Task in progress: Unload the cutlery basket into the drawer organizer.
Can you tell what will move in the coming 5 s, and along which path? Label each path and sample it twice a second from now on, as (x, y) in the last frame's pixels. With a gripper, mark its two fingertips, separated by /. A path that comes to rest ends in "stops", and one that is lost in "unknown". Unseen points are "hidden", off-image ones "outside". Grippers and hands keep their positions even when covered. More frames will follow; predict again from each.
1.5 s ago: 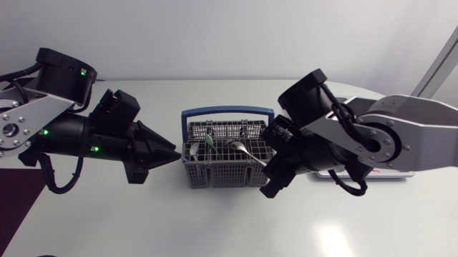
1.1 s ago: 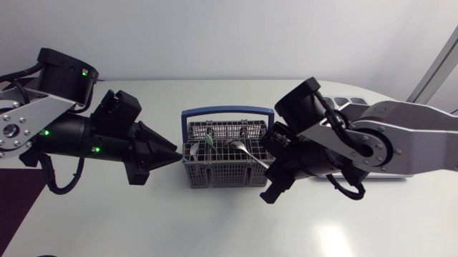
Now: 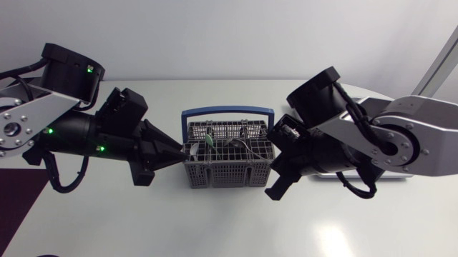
metal teaspoon: (253, 153) (257, 153) (261, 153) (263, 152) (262, 149) (261, 149) (261, 150) (262, 147) (261, 141) (260, 138) (258, 136)
robot's left gripper: (182, 154)/(187, 165) (184, 155)/(191, 167) (199, 146)/(209, 164) (212, 147)/(222, 166) (213, 147)/(223, 166) (215, 145)/(227, 166) (219, 135)/(232, 160) (219, 123)/(229, 151) (214, 131)/(219, 154) (220, 130)/(224, 155) (227, 128)/(231, 148)
robot's right gripper: (272, 169)/(273, 168) (274, 166)/(274, 165) (278, 165)/(278, 164) (281, 164)/(281, 163) (281, 159)/(281, 159) (284, 160)/(284, 160) (284, 163)/(284, 163) (290, 162)/(290, 162) (291, 160)/(291, 160) (287, 155)/(287, 155) (285, 151)/(285, 151)

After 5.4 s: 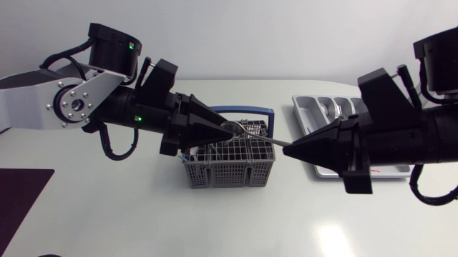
metal teaspoon: (255, 136) (255, 137) (255, 138) (256, 134) (256, 139) (256, 145) (256, 152) (256, 151) (256, 150) (276, 155) (295, 160)
robot's left gripper: (230, 130)/(233, 144) (232, 133)/(234, 138) (234, 135)/(234, 136) (232, 131)/(232, 131) (230, 138)/(230, 138) (235, 148)/(235, 148) (239, 148)/(239, 148) (239, 148)/(240, 148) (241, 146)/(241, 147) (240, 135)/(249, 146) (219, 93)/(245, 116)
robot's right gripper: (282, 152)/(282, 152) (281, 154)/(281, 154) (281, 154)/(281, 154) (279, 162)/(290, 147) (297, 168)/(319, 137) (274, 160)/(290, 135) (254, 160)/(265, 139) (254, 155)/(261, 142) (256, 153)/(258, 149) (259, 156)/(260, 155) (287, 169)/(288, 168)

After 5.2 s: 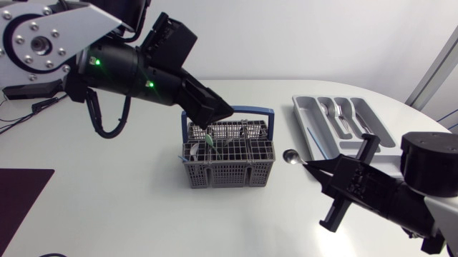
metal teaspoon: (302, 162) (330, 156) (356, 145) (366, 158) (371, 163) (369, 166) (368, 169) stops
robot's left gripper: (209, 99)/(234, 120) (197, 102)/(222, 123) (184, 104)/(209, 125) (182, 112)/(205, 134) (180, 112)/(203, 134) (175, 109)/(199, 133) (160, 120)/(179, 150) (157, 139)/(169, 177) (174, 145)/(182, 174) (180, 155)/(184, 169) (185, 160)/(186, 164)
robot's right gripper: (303, 166)/(303, 165) (328, 160)/(329, 160) (359, 150)/(359, 149) (366, 161)/(366, 161) (370, 166)/(370, 166) (366, 166)/(365, 155) (355, 143)/(359, 124) (315, 150)/(321, 129) (281, 169)/(289, 145) (268, 170)/(278, 145) (264, 169)/(274, 145)

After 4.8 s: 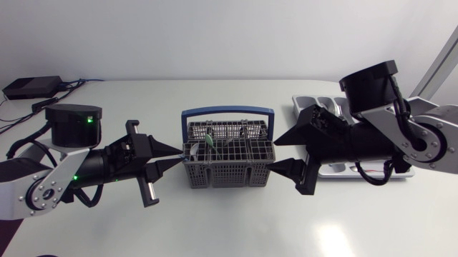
blue chopstick: (193, 168) (194, 167) (192, 163) (185, 155) (185, 143) (209, 138) (242, 143) (253, 143) (255, 144) (262, 149) (306, 133)
robot's left gripper: (183, 158)/(185, 164) (188, 162)/(188, 163) (185, 158)/(185, 159) (178, 143)/(178, 144) (172, 133)/(172, 134) (205, 127)/(205, 127) (238, 125)/(238, 126) (248, 121)/(248, 121) (250, 122)/(250, 123) (229, 79)/(241, 90) (170, 63)/(191, 80)
robot's right gripper: (265, 170)/(274, 145) (262, 173)/(271, 148) (259, 175)/(269, 148) (258, 173)/(268, 144) (256, 174)/(266, 144) (256, 172)/(266, 140) (254, 180)/(261, 155) (254, 170)/(259, 154) (253, 162)/(255, 159) (258, 168)/(259, 167) (315, 147)/(315, 146)

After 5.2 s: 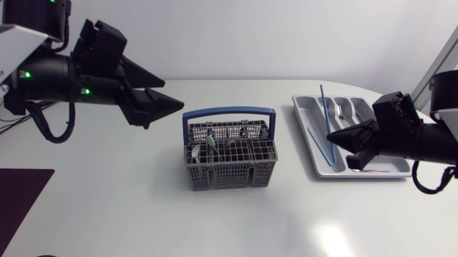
blue chopstick: (328, 124) (323, 128) (320, 135) (317, 141) (315, 147) stops
robot's left gripper: (165, 90)/(184, 113) (167, 117)/(182, 148) (167, 121)/(182, 155) (175, 133)/(189, 169) (179, 149)/(193, 175) (182, 145)/(199, 168) (185, 144)/(201, 167) (187, 151)/(195, 163) (193, 155)/(194, 157) (194, 150)/(194, 151) (187, 141)/(187, 141)
robot's right gripper: (326, 138)/(327, 138) (322, 135)/(322, 135) (317, 145)/(317, 145) (314, 141)/(327, 140) (313, 138)/(329, 137) (316, 132)/(333, 131) (318, 133)/(336, 131) (316, 133)/(334, 132) (315, 137)/(333, 135) stops

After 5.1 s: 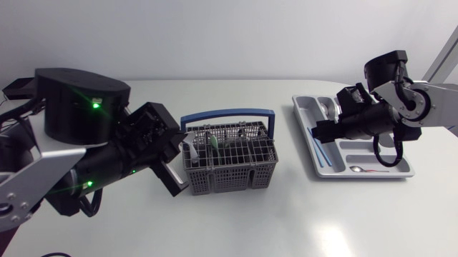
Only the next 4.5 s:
white plastic spoon: (193, 152) (189, 147) (191, 148) (192, 149) (188, 132) (201, 107) (229, 110) (249, 109) (257, 110) (257, 112)
robot's left gripper: (186, 140)/(186, 140) (184, 136)/(184, 136) (186, 137)/(186, 137) (186, 133)/(186, 133) (184, 120)/(184, 120) (182, 85)/(182, 85) (222, 102)/(222, 102) (238, 95)/(238, 95) (246, 97)/(246, 97) (245, 98)/(245, 98)
robot's right gripper: (312, 137)/(330, 135) (310, 133)/(328, 130) (308, 134)/(326, 130) (307, 133)/(324, 129) (304, 136)/(322, 132) (293, 133)/(311, 126) (284, 130)/(303, 116) (257, 125)/(278, 107) (249, 121)/(265, 108) (252, 114)/(262, 106)

